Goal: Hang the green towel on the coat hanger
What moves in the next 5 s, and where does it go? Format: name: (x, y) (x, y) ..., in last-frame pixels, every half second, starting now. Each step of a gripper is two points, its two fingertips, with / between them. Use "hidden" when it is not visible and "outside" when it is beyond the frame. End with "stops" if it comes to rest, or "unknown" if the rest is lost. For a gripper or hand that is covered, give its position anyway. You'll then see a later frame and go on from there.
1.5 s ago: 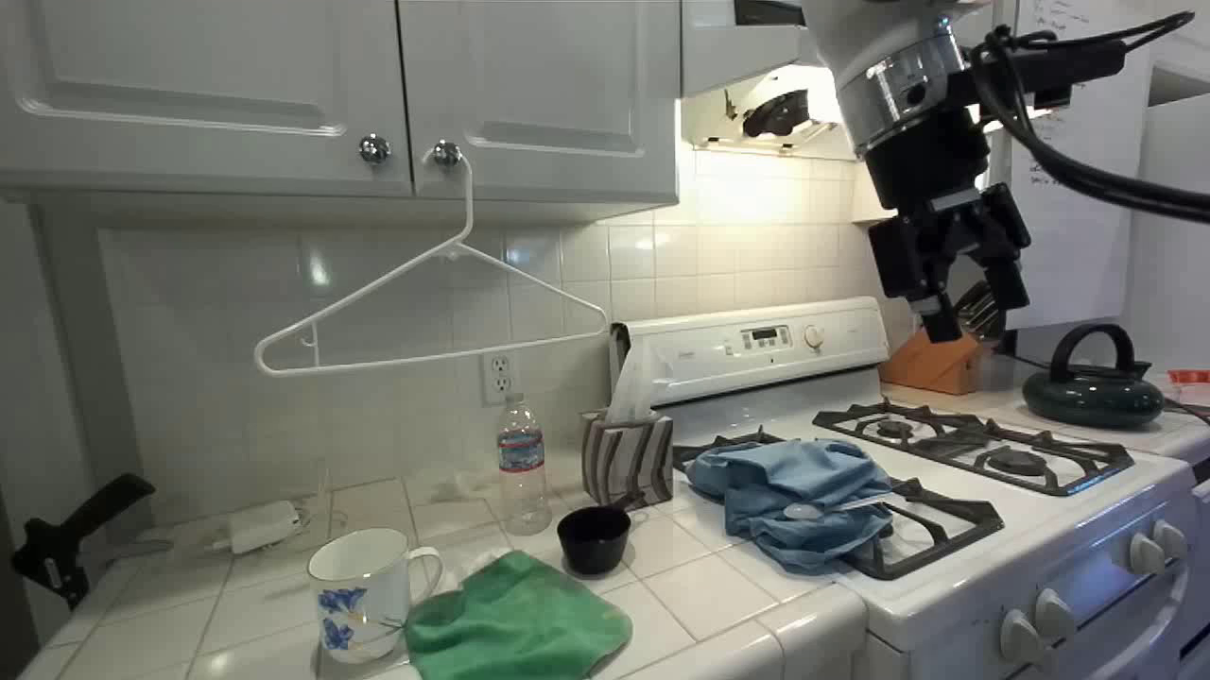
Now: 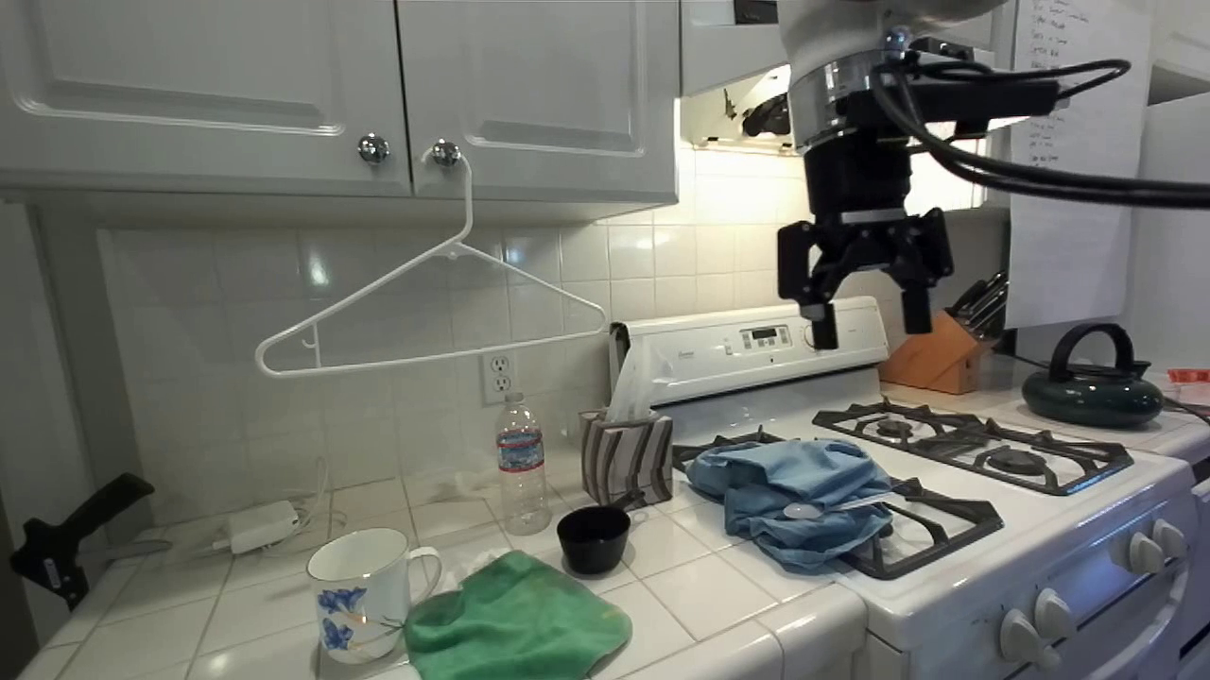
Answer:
white mug with blue flowers: (365, 595) (365, 595) (365, 595) (365, 595) (365, 595) (365, 595) (362, 595) (337, 599) (318, 603) stops
gripper: (920, 331)/(836, 348) (775, 399)/(689, 409) (726, 442)/(643, 456) (713, 450)/(630, 463) (639, 475)/(560, 487) (604, 500)/(524, 522) (555, 522)/(473, 535) (497, 573)/(416, 570) (489, 577)/(410, 571) (489, 583)/(413, 572) (493, 592)/(415, 583)

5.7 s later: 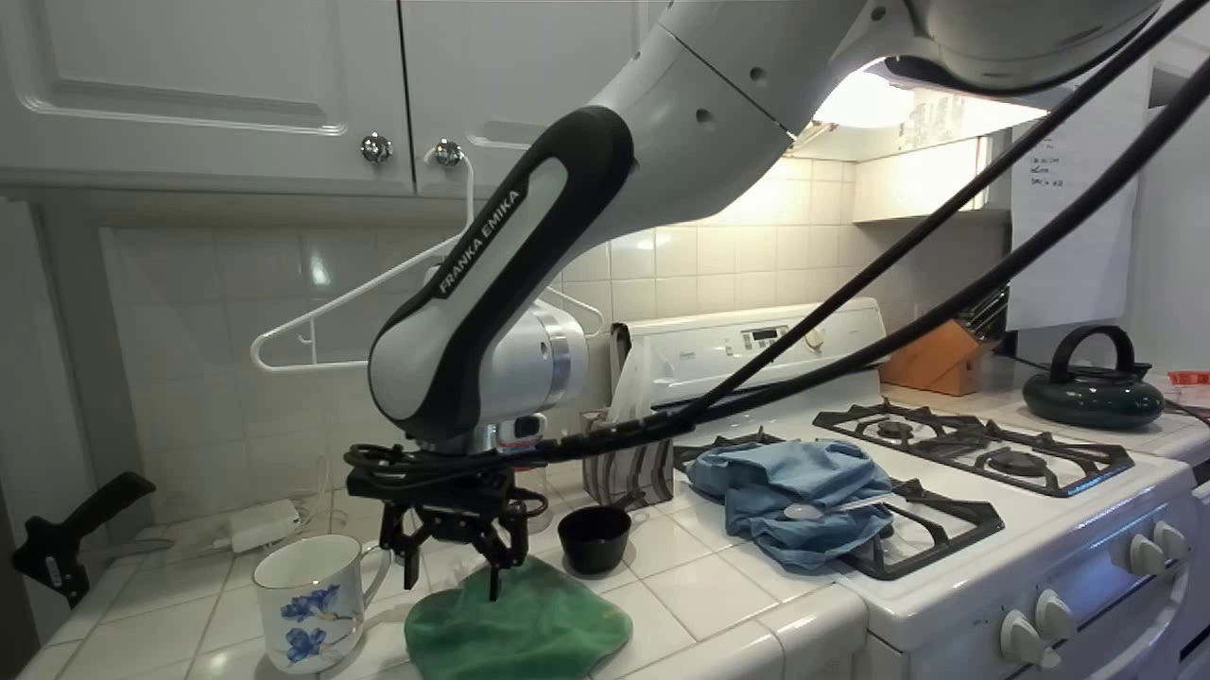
green towel: (514, 625) (514, 625) (514, 625) (510, 622) (495, 613) (481, 605) (468, 574) (467, 522) (478, 475) (470, 472) (437, 385)
gripper: (493, 593)/(416, 583) (494, 599)/(422, 583) (483, 617)/(442, 607) (460, 614)/(438, 608) (441, 591)/(439, 591) (445, 544)/(443, 543) (441, 479)/(439, 478) (457, 416)/(455, 416) (466, 382)/(464, 381) (463, 383)/(461, 383) (428, 288)/(425, 287)

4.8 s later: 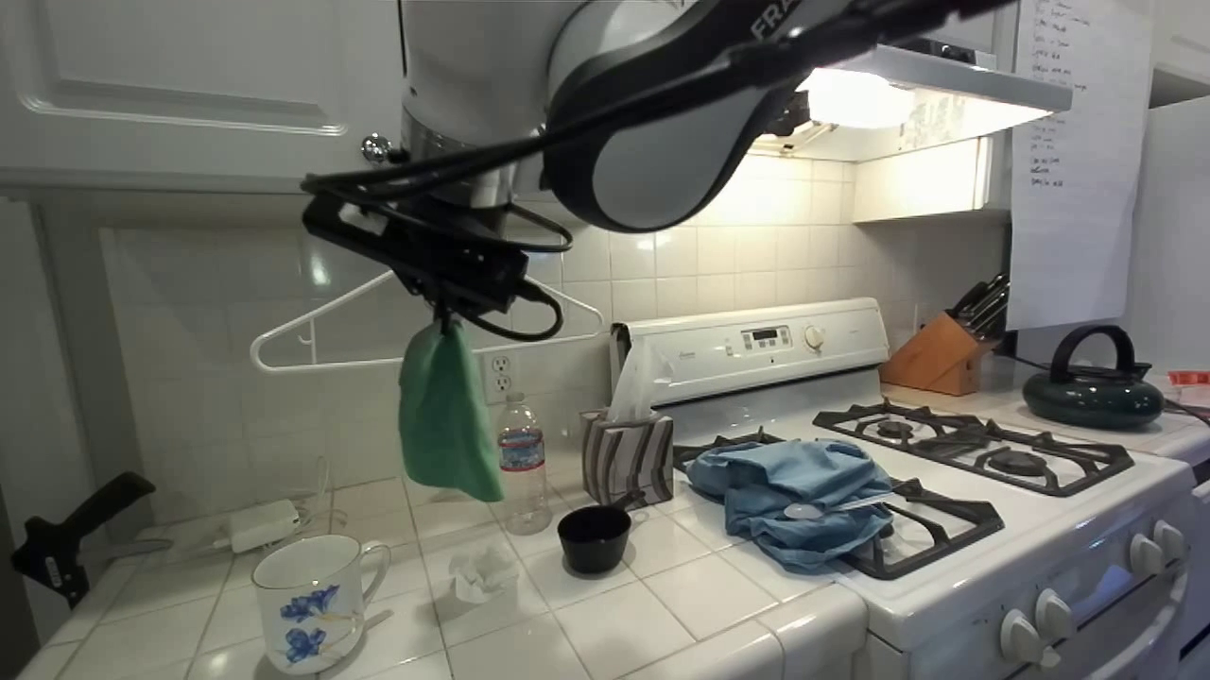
green towel: (446, 414) (426, 345) (427, 308) (422, 306) (414, 312) (406, 318) (424, 319) (448, 282) (459, 304) (460, 346) (467, 371)
gripper: (443, 328)/(441, 328) (412, 242)/(410, 241) (415, 210)/(413, 209) (409, 195)/(406, 194) (406, 212)/(404, 211) (383, 226)/(380, 226) (408, 221)/(405, 221) (434, 183)/(432, 184) (447, 209)/(445, 210) (446, 257)/(444, 258) (461, 285)/(459, 286)

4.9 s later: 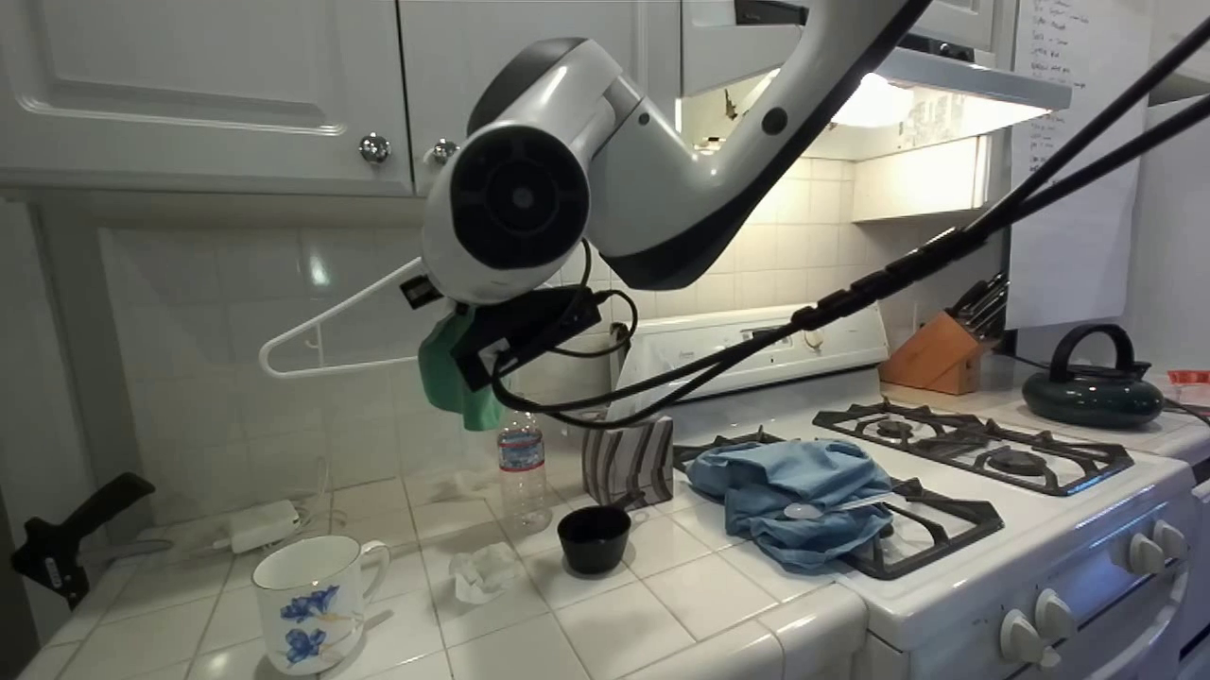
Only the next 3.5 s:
green towel: (465, 366) (466, 377) (438, 364) (417, 351) (430, 361) (448, 368) (470, 373) (493, 379)
white coat hanger: (439, 297) (447, 294) (426, 281) (410, 276) (410, 277) (418, 282) (430, 288) (442, 295)
gripper: (454, 278)/(452, 279) (465, 298)/(464, 299) (414, 264)/(411, 264) (410, 263)/(408, 263) (443, 283)/(441, 283) (434, 295)/(397, 288) (438, 291)/(363, 279) (446, 284)/(362, 274)

